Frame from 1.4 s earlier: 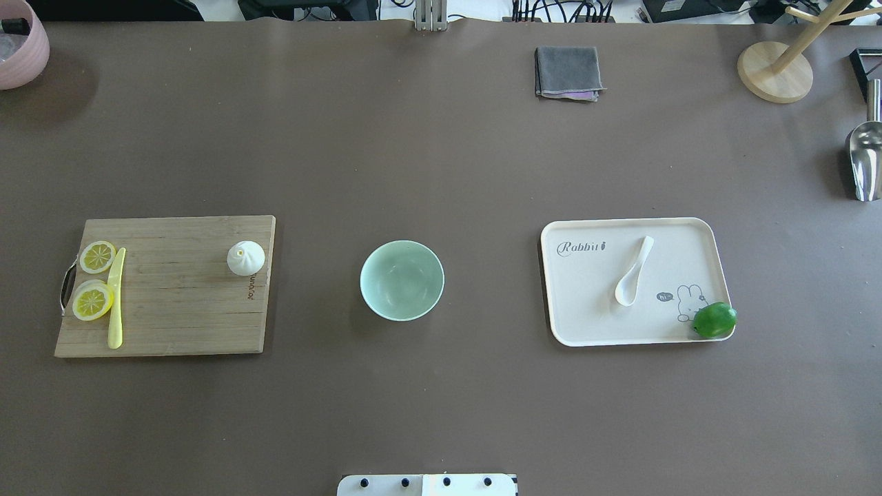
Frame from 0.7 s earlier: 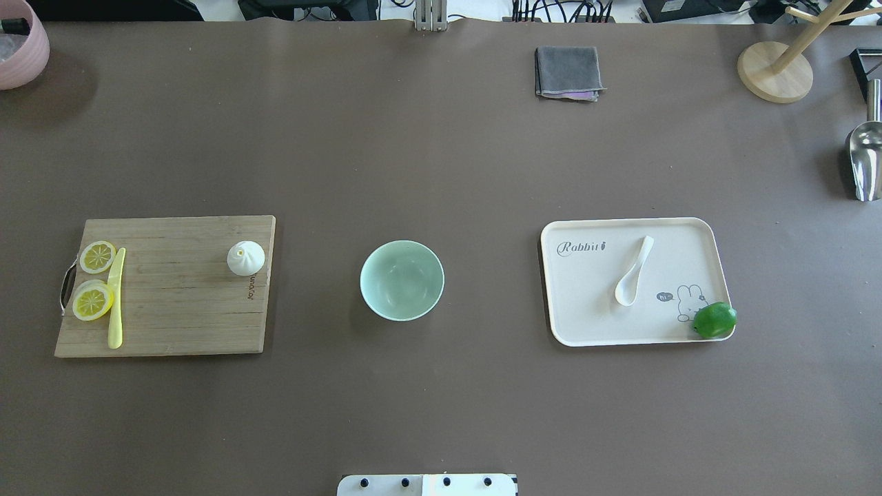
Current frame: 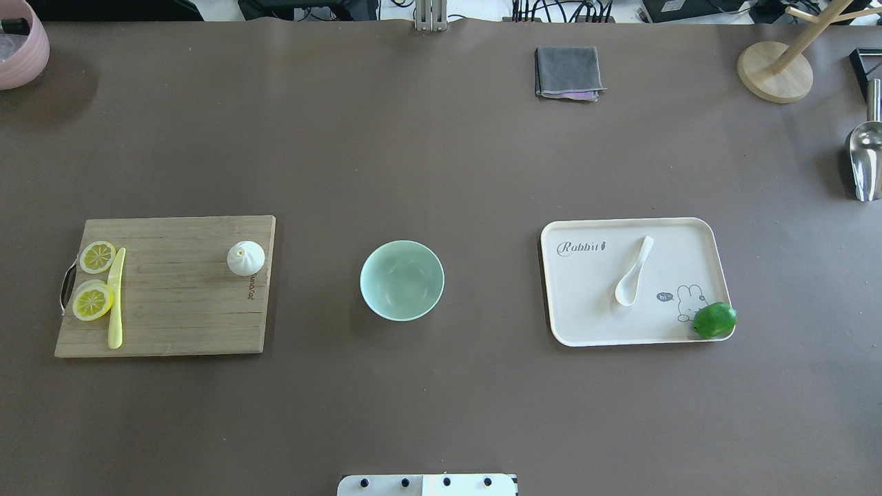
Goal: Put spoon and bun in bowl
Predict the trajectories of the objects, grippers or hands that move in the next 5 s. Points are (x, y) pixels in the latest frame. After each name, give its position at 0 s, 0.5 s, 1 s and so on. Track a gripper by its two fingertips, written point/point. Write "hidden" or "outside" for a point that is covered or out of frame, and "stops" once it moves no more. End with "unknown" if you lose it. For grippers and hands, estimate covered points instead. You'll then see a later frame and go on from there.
white ceramic spoon: (633, 274) (633, 274) (633, 274) (633, 274) (633, 274) (633, 274) (633, 274) (637, 274) (620, 270) (485, 262) hidden
robot's right gripper: outside outside outside (795, 175)/(849, 164) (675, 213)/(729, 211) (625, 250)/(672, 257) (619, 252)/(653, 261) (632, 253)/(641, 255) (599, 240)/(608, 244) (500, 239)/(509, 244) (430, 252)/(438, 258)

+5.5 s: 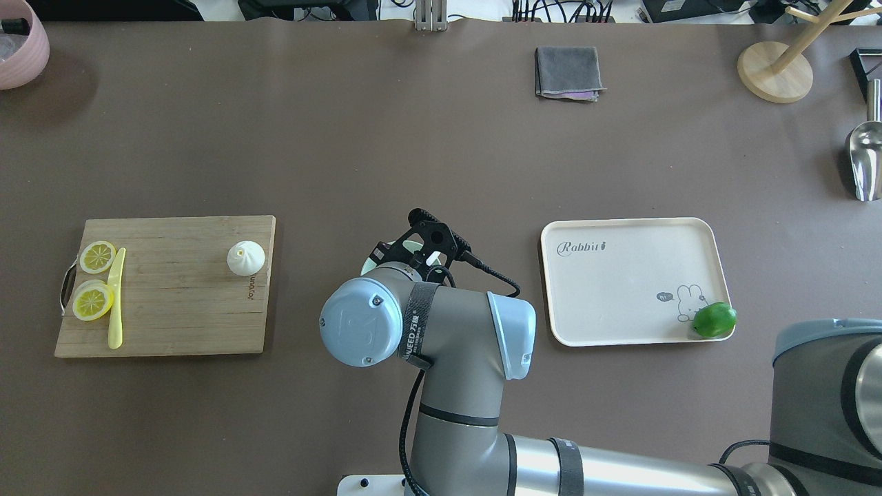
white steamed bun: (245, 258) (245, 258) (245, 258) (245, 258) (245, 258) (246, 259) (253, 258) (310, 253) (363, 257) (395, 275) (395, 277)
robot's left gripper: outside outside outside (94, 188)/(144, 195) (198, 234)/(246, 240) (219, 249)/(263, 255) (249, 252)/(264, 255) (298, 237)/(311, 237) (365, 246)/(373, 245) (371, 263)/(412, 261) (335, 250)/(385, 252)
robot's right gripper: (417, 264)/(425, 271) (409, 227)/(448, 255) (475, 165)/(532, 185) (642, 113)/(703, 112) (802, 112)/(858, 100) (831, 118)/outside (832, 118)/outside (842, 133)/outside (861, 162)/outside (869, 162)/outside outside

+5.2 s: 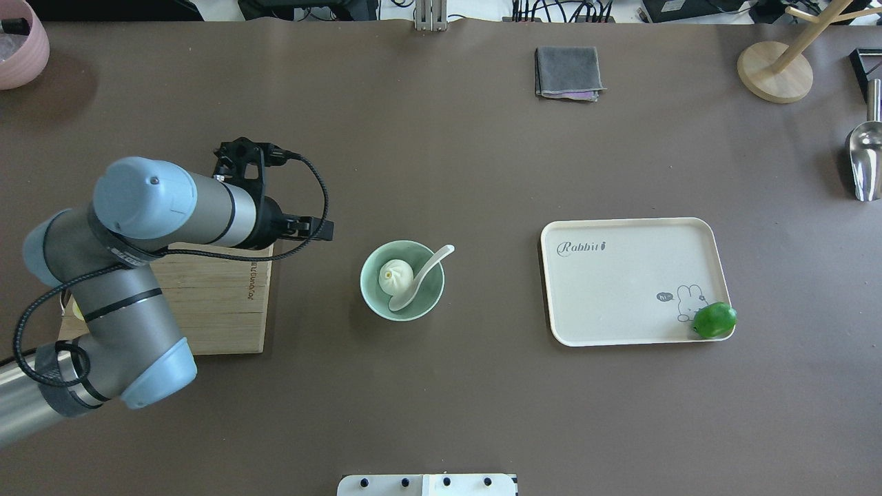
robot's left gripper: (289, 233)/(338, 237) (154, 183)/(204, 189) outside/(46, 174) outside outside outside outside outside outside outside outside

